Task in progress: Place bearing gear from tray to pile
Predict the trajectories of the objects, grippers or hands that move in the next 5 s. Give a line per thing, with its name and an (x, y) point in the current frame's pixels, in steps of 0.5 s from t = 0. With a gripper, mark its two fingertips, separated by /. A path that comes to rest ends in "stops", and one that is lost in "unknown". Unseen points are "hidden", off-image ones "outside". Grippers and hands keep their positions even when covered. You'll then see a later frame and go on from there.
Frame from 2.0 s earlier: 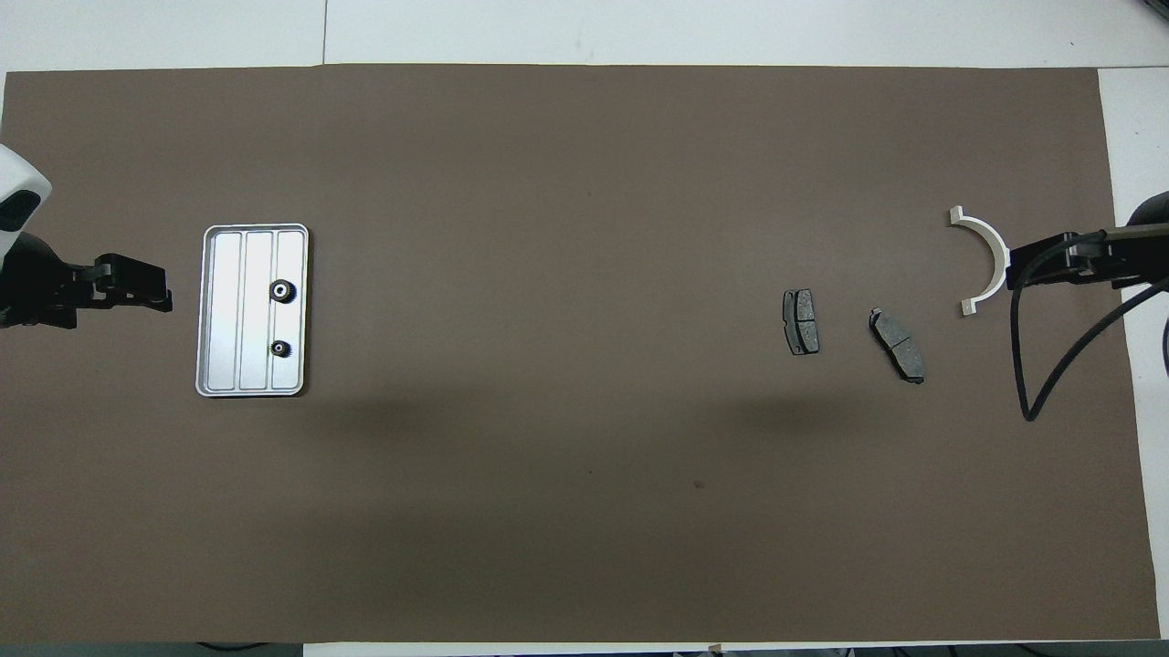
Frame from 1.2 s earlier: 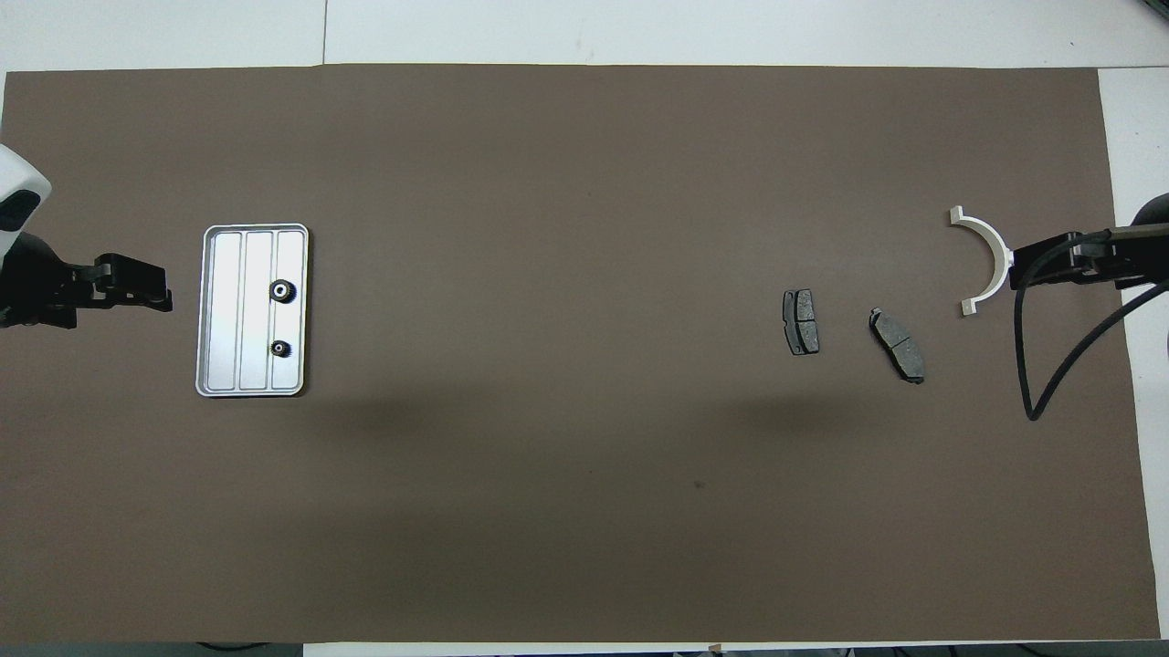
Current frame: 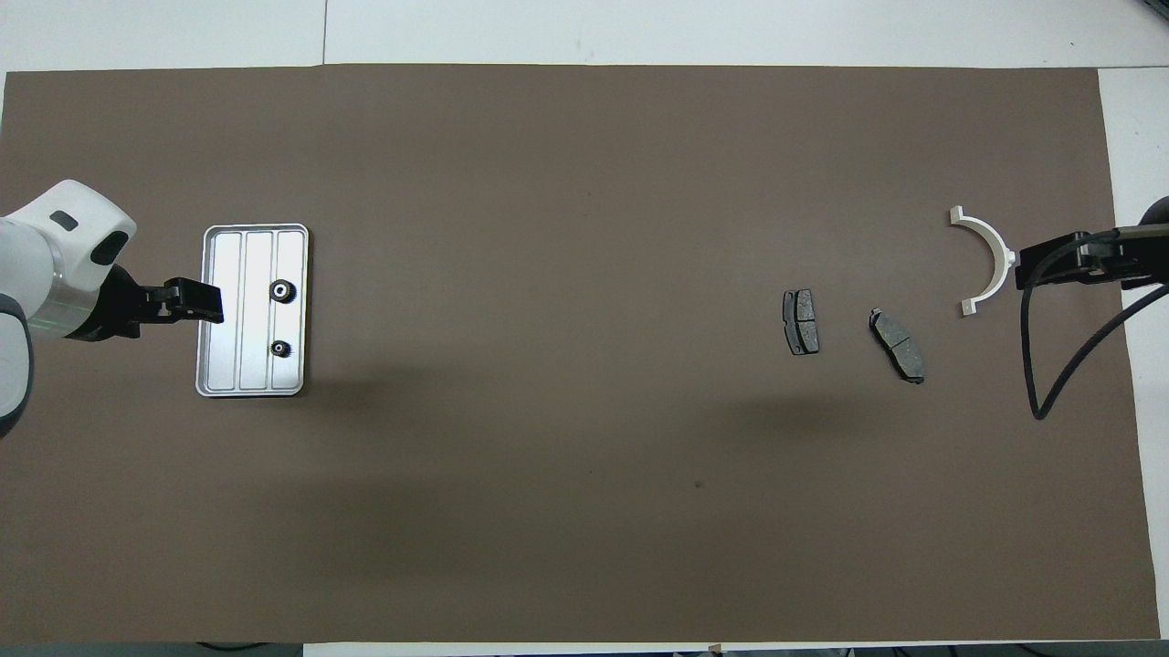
small black bearing gear: (280, 349) (280, 349) (280, 349) (280, 349) (280, 349) (280, 349) (280, 349) (280, 349) (279, 344) (274, 316) hidden
robot's left gripper: (212, 311)/(133, 326) (229, 325)/(183, 334) (261, 334)/(218, 342) (286, 331)/(252, 337) (285, 332)/(255, 338) (285, 335)/(258, 341) (286, 338)/(259, 344) (288, 342)/(262, 347) (286, 344)/(270, 347) (286, 305)/(270, 310) (422, 285)/(405, 292)

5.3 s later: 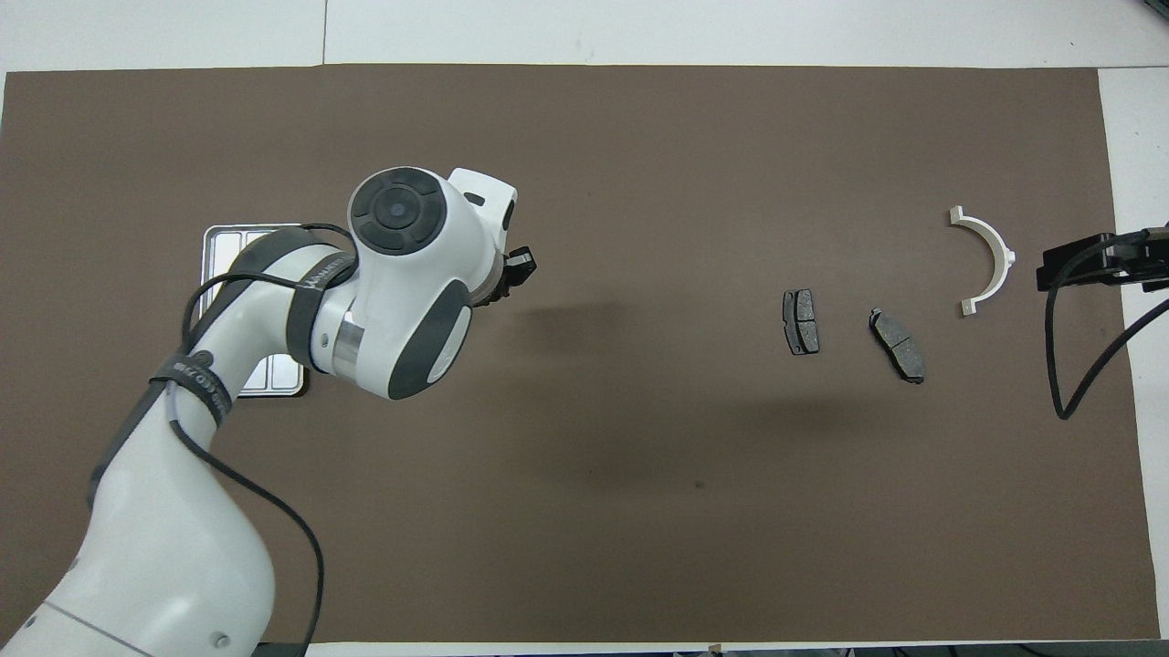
robot's left gripper: (504, 287)/(488, 294) (525, 303)/(510, 309) (530, 316)/(515, 323) (535, 314)/(510, 326) (516, 263)/(459, 295) (385, 234)/(327, 262) (296, 249)/(252, 261) (294, 273)/(254, 282) (291, 282)/(251, 291) stops
robot's right gripper: (1146, 279)/(1047, 279) (1146, 279)/(1046, 278) (1142, 270)/(1043, 270) (1139, 269)/(1041, 270) (1103, 250)/(1009, 253) (905, 221)/(823, 218) (674, 286)/(606, 282) (611, 330)/(545, 330) (568, 302)/(506, 300) (556, 295)/(496, 292) (545, 311)/(487, 308)

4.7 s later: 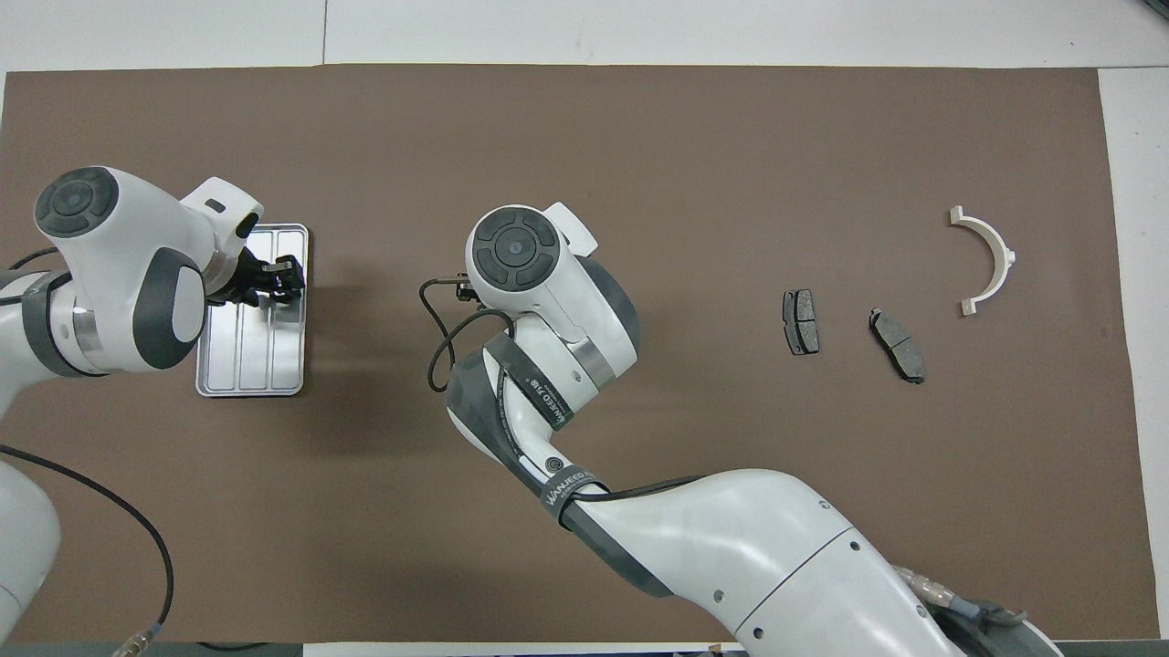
larger black bearing gear: (281, 290) (281, 290) (281, 290) (281, 290) (280, 272) (403, 264) hidden hidden hidden hidden hidden
robot's left gripper: (293, 287)/(254, 297) (295, 283)/(257, 292) (294, 284)/(262, 292) (291, 286)/(268, 291) (289, 274)/(266, 281) (404, 248)/(382, 259) (554, 279)/(532, 291) (548, 286)/(528, 298) (551, 283)/(531, 295) (557, 289)/(537, 301) (564, 282)/(527, 305)
robot's right gripper: (550, 299)/(491, 295) (550, 315)/(491, 312) (553, 321)/(497, 317) (534, 322)/(517, 321) (558, 296)/(542, 294) (754, 180)/(737, 180) (916, 197)/(899, 200) (940, 238)/(923, 242) (930, 252)/(913, 256) (923, 258)/(907, 262) (923, 258)/(904, 262)

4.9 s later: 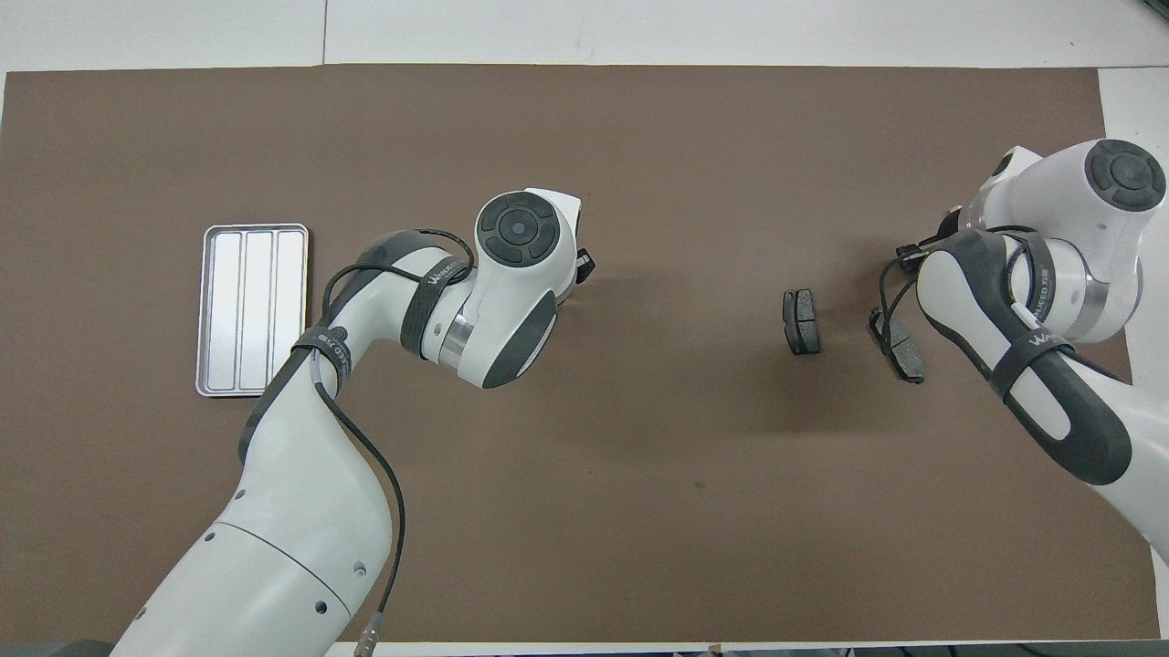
robot's left gripper: (560, 287)/(535, 303) (531, 242)/(478, 282) (397, 220)/(330, 259) (277, 234)/(195, 267) (160, 282)/(64, 312) (164, 293)/(71, 320) (172, 278)/(82, 305) stops
robot's right gripper: (921, 258)/(905, 262) (912, 242)/(880, 248) (774, 218)/(727, 223) (647, 247)/(600, 249) (566, 259)/(524, 259) (549, 261)/(508, 261) (570, 261)/(531, 260) (566, 266)/(508, 263) (576, 275)/(519, 271) (577, 280)/(520, 276) (575, 292)/(519, 288)

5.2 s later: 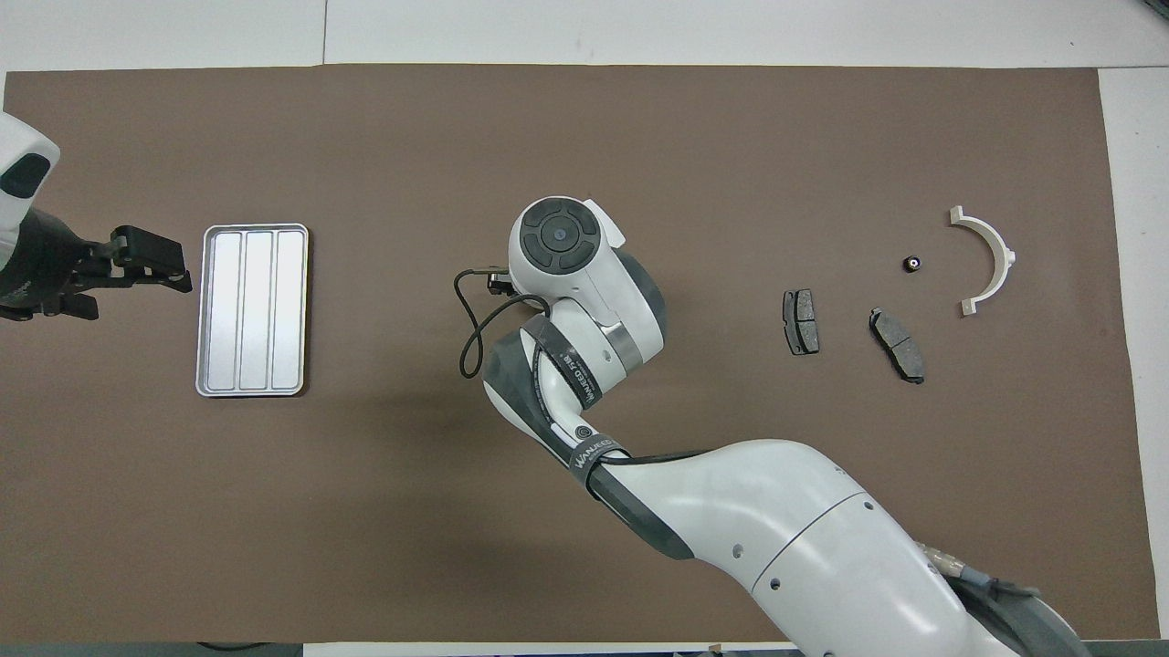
robot's right gripper: (568, 295)/(518, 291) (556, 294)/(533, 292) (573, 282)/(551, 280) (701, 200)/(675, 200) (853, 192)/(829, 196) (869, 238)/(847, 243) (890, 258)/(868, 264) (889, 262)/(867, 268) (883, 267)/(862, 273) (891, 264)/(853, 274) (958, 217)/(889, 232)

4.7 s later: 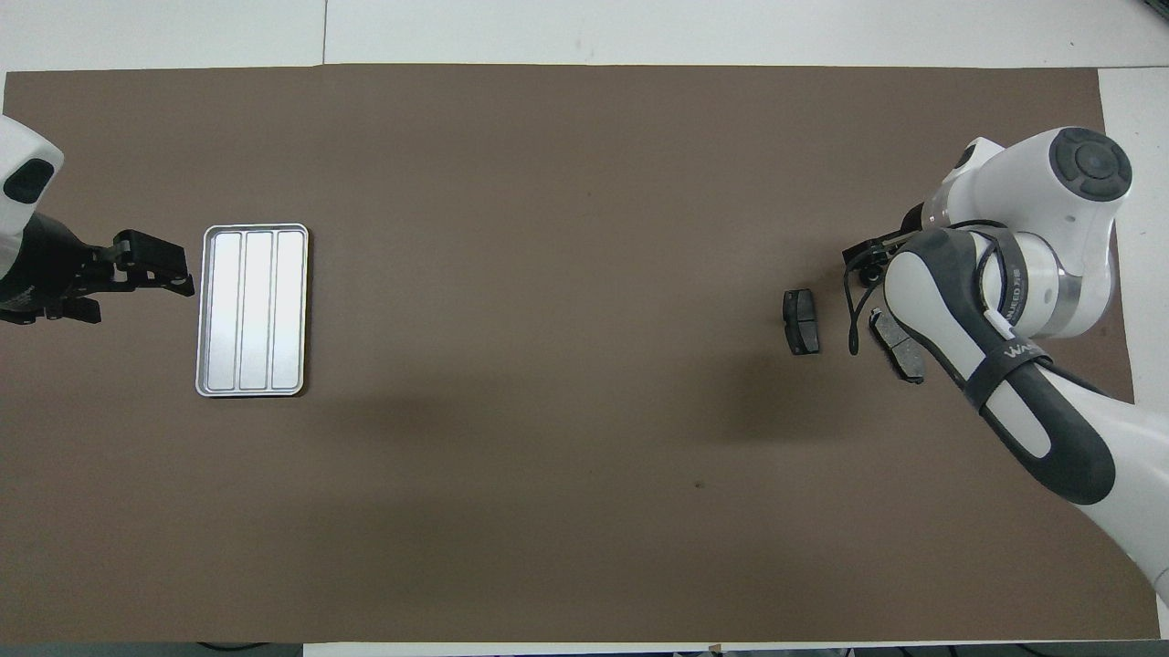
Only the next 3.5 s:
robot's right gripper: (913, 245)/(854, 260) (1001, 200)/(924, 213) (1103, 235)/(1004, 248) (1094, 264)/(991, 274) (1131, 280)/(1026, 285) (1135, 285)/(1030, 289) (1140, 287)/(1035, 290) (1155, 289)/(1050, 291)

